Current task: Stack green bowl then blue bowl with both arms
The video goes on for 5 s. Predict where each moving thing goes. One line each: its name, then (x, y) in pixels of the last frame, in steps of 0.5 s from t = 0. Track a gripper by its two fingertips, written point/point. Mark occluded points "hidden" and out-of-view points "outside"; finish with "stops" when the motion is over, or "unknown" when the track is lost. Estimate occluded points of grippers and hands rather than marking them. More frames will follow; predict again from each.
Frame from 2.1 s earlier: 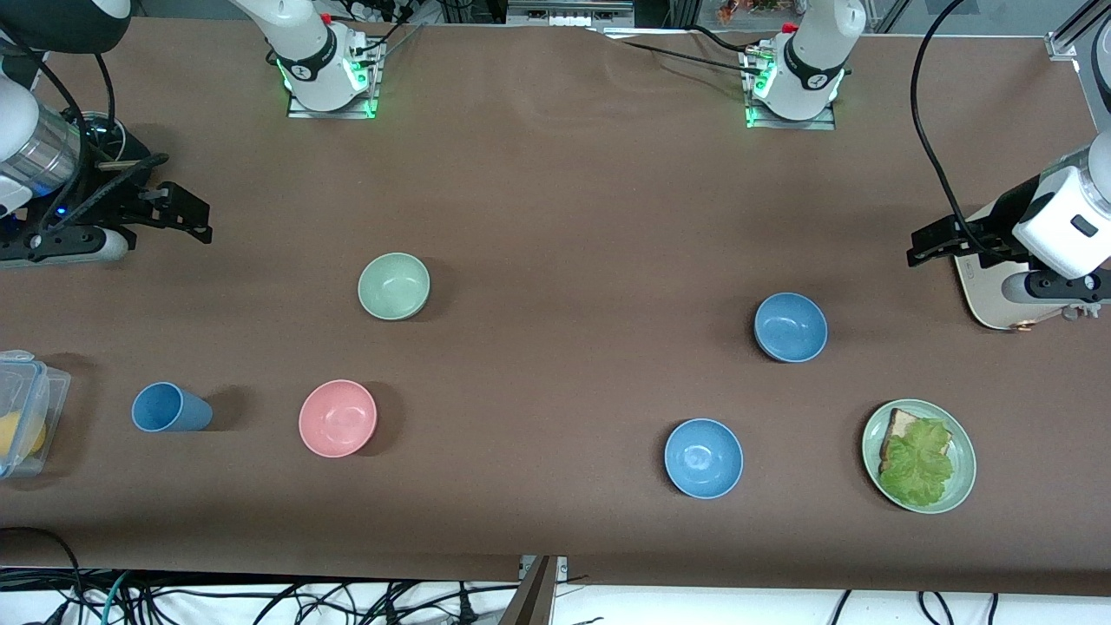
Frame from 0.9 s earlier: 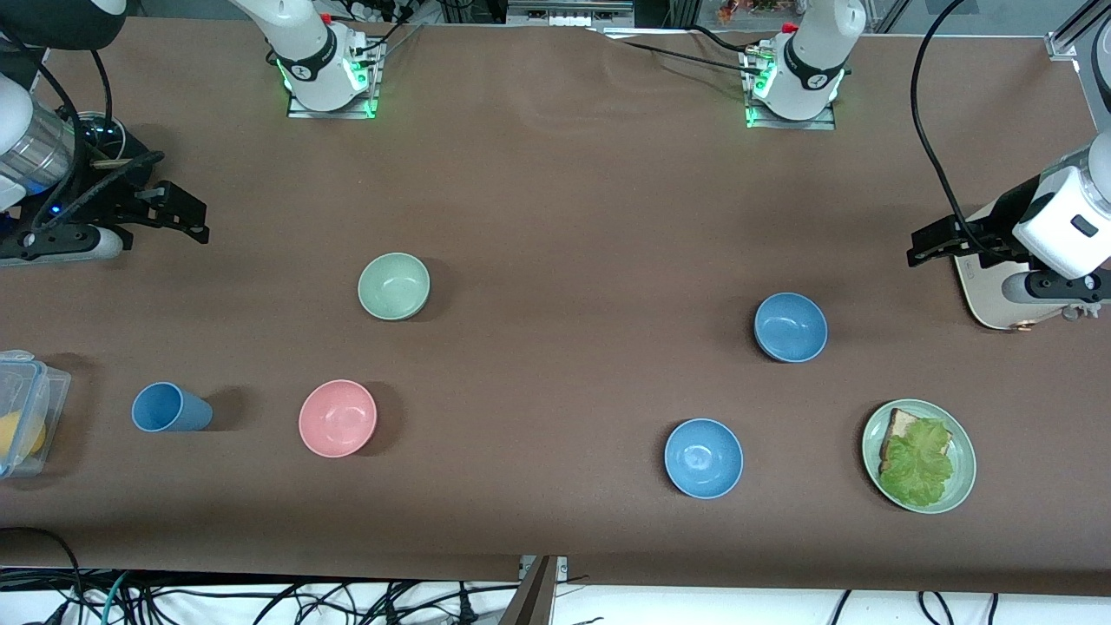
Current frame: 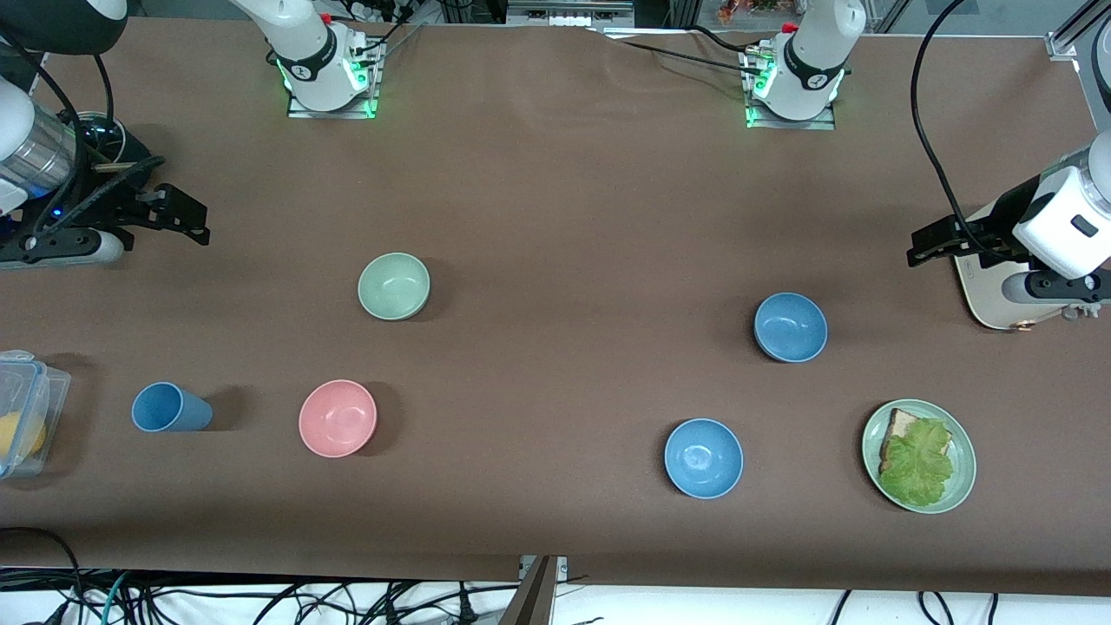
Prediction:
green bowl: (394, 286) (394, 286) (394, 286) (394, 286) (394, 286) (394, 286) (394, 286) (394, 286) (430, 288) (489, 291) (547, 295)
robot's right gripper: (136, 244)/(204, 239) (137, 245)/(206, 240) (149, 242)/(216, 236) (192, 213)/(256, 211) (222, 189)/(281, 187) (258, 233)/(311, 232) (306, 266)/(352, 263) (347, 274)/(390, 270) (368, 282)/(384, 280) (392, 292)/(394, 292) (525, 294)/(528, 294)

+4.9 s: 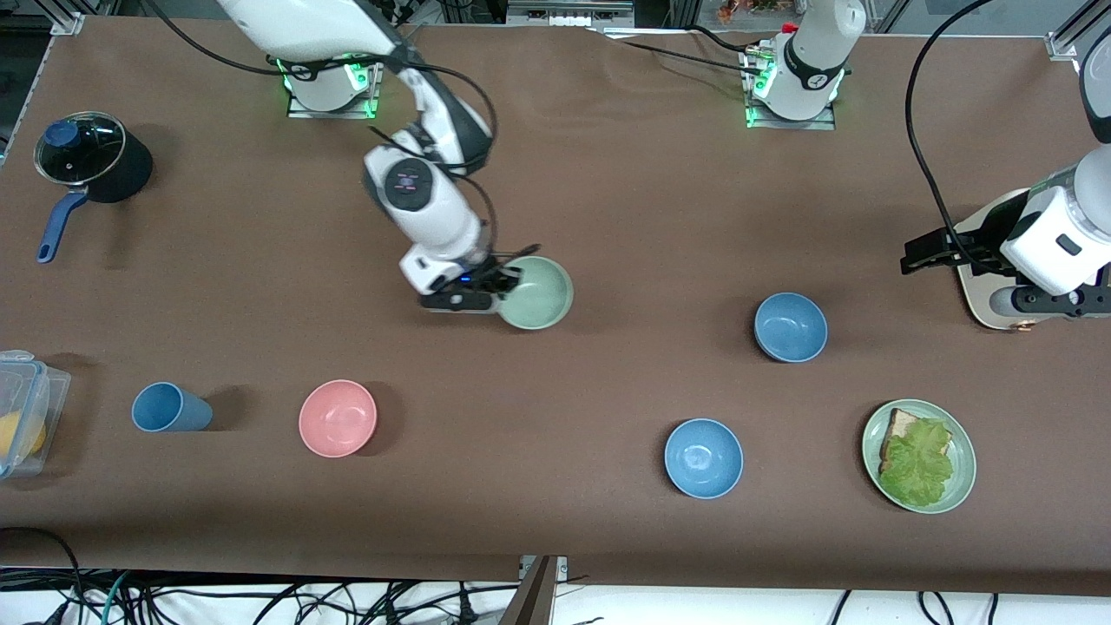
green bowl: (535, 293) (593, 300) (590, 308) stops
blue bowl: (790, 326) (790, 326) (790, 326) (790, 326) (790, 326) (790, 326) (789, 335) (759, 333) (651, 306) (593, 299) (590, 299)
robot's left gripper: (905, 267)/(970, 267) (896, 280)/(958, 281) (864, 317)/(920, 316) (827, 335)/(877, 340) (807, 340)/(851, 345) (805, 339)/(838, 344) (818, 343)/(819, 343) (793, 343)/(795, 344) (679, 318)/(681, 319) (621, 307)/(624, 308) (624, 309)/(626, 310)
robot's right gripper: (494, 295)/(497, 295) (569, 298)/(574, 299) (500, 328)/(539, 335) (320, 323)/(374, 328) (192, 250)/(249, 253) (180, 227)/(239, 229) (169, 228)/(231, 230) (149, 229)/(213, 232) (119, 227)/(185, 233) stops

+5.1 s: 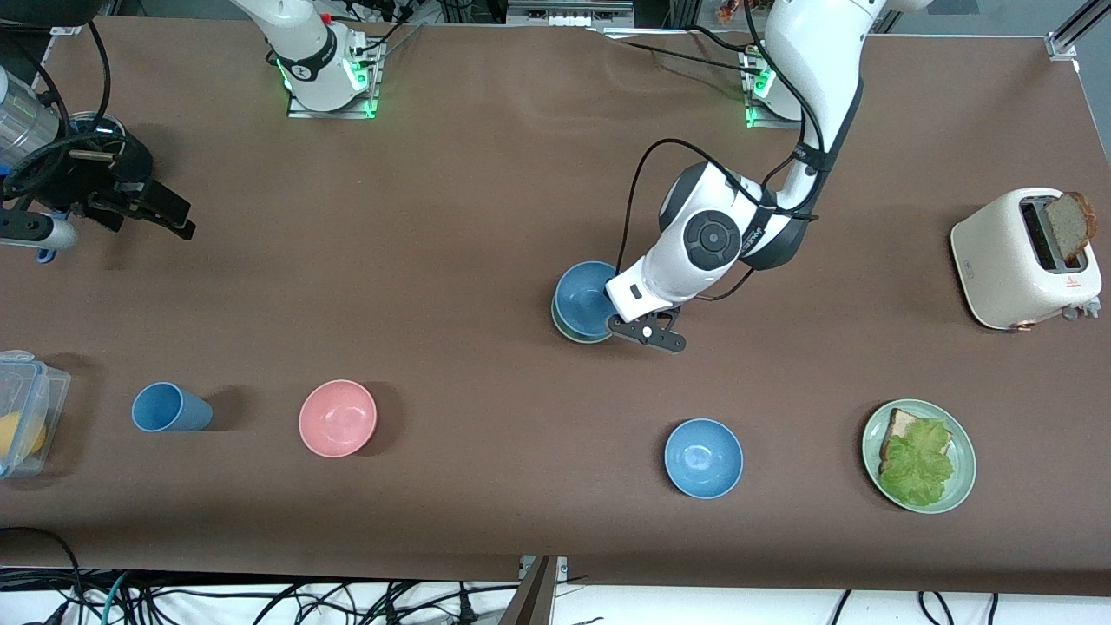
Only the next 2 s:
robot's left gripper: (623, 309)/(626, 310) (619, 309)/(627, 311) (612, 311)/(644, 321) (692, 307)/(748, 320) (872, 282)/(935, 282)

